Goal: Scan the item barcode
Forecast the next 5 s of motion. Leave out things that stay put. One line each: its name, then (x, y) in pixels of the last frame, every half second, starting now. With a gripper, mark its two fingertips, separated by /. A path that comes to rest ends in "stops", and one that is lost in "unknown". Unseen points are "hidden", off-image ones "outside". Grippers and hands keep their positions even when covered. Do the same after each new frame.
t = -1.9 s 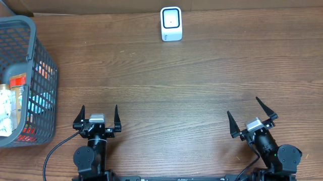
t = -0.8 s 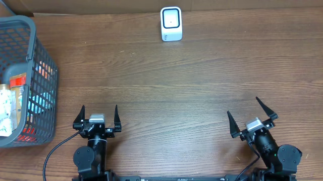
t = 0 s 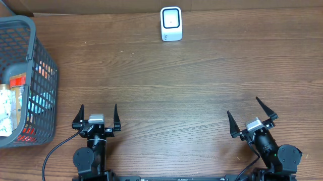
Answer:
teal snack packet: (39, 103) (39, 103) (39, 103) (39, 103) (39, 103) (39, 103) (41, 101) (41, 99) (22, 78) (56, 53) (127, 61)
left gripper: (82, 104)/(116, 104) (69, 75)/(93, 78) (55, 45)/(71, 52) (41, 16)/(48, 26) outside (24, 72)/(25, 84) (30, 85)/(34, 94) (34, 94)/(40, 100) (16, 74)/(21, 79) (52, 47)/(58, 54) (124, 53)/(131, 59)

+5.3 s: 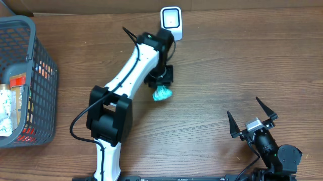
teal snack packet: (163, 90) (172, 99) stops
spaghetti pack with red ends: (22, 107) (22, 107) (22, 107) (22, 107) (22, 107) (21, 106) (17, 97) (8, 77) (9, 51) (88, 46) (133, 75)
left gripper: (157, 84)/(168, 84) (97, 61)/(117, 64) (14, 46)/(21, 56) (5, 81)/(14, 84) (12, 95)/(26, 96) (12, 101)/(27, 102) (13, 101)/(26, 102) outside outside (80, 43)/(93, 43) (128, 68)/(139, 70)

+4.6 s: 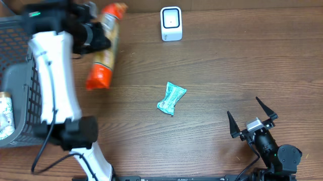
spaghetti pack with red ends: (106, 47) (140, 81) (148, 95) stops
white tube with gold cap: (5, 116) (5, 116) (5, 116) (5, 116) (5, 116) (5, 116) (5, 116) (8, 111) (22, 92) (53, 52) (107, 72)
left gripper: (99, 44)/(112, 45) (135, 73)/(146, 76) (130, 79)/(157, 78) (60, 13)/(69, 29) (40, 44)/(51, 55) (20, 76)/(34, 80) (0, 108)/(16, 106) (2, 107)/(16, 104) (15, 93)/(28, 90) (44, 57)/(58, 56) (101, 67)/(113, 68)

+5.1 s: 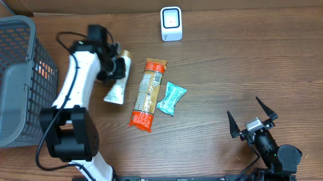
white tube with gold cap: (119, 79) (131, 93) stops
small orange packet: (44, 69) (44, 69) (44, 69) (44, 69) (45, 71) (46, 73) hidden hidden (56, 35) (164, 61) (195, 86)
left gripper: (114, 71)/(125, 72) (123, 80)/(140, 80) (70, 64)/(85, 69) (18, 48)/(29, 57) (20, 54)/(30, 62) (36, 64)/(45, 71) (35, 63)/(43, 70) (22, 51)/(30, 58) (51, 35)/(59, 43) (158, 61)/(167, 62) (188, 84)/(207, 87)

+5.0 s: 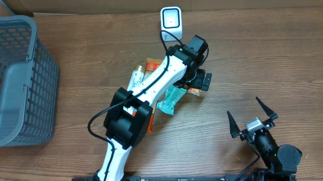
small orange packet: (195, 86) (196, 85) (196, 85) (196, 85) (196, 85) (196, 85) (196, 85) (195, 84) (198, 78) (199, 65) (190, 49)
left gripper: (188, 84)/(207, 87) (141, 23)/(150, 31) (56, 17)/(69, 32) (57, 17)/(70, 33) (58, 17)/(71, 33) stops
right gripper: (228, 111)/(256, 97) (228, 111)/(256, 97) (226, 113)/(253, 98) (223, 96)/(235, 89) (219, 78)/(219, 76) (200, 77)/(199, 73) (197, 85)/(196, 81) (196, 86)/(196, 83) (200, 79)/(200, 77) (202, 67)/(202, 65) (192, 50)/(192, 48)

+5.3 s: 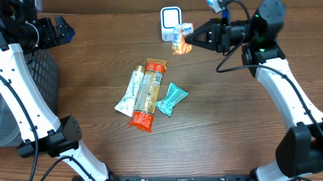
small orange packet: (182, 39) (182, 26) (190, 2) hidden hidden hidden hidden hidden (270, 89) stops
right gripper: (185, 40)/(185, 38) (184, 28)/(184, 25) (190, 4)/(192, 2) (172, 10)/(175, 8) (169, 15)/(171, 13) (175, 8)/(177, 6) (202, 26)/(204, 22) (241, 63)/(241, 57) (263, 92)/(261, 85) (217, 91)/(213, 82) (172, 89)/(165, 79)

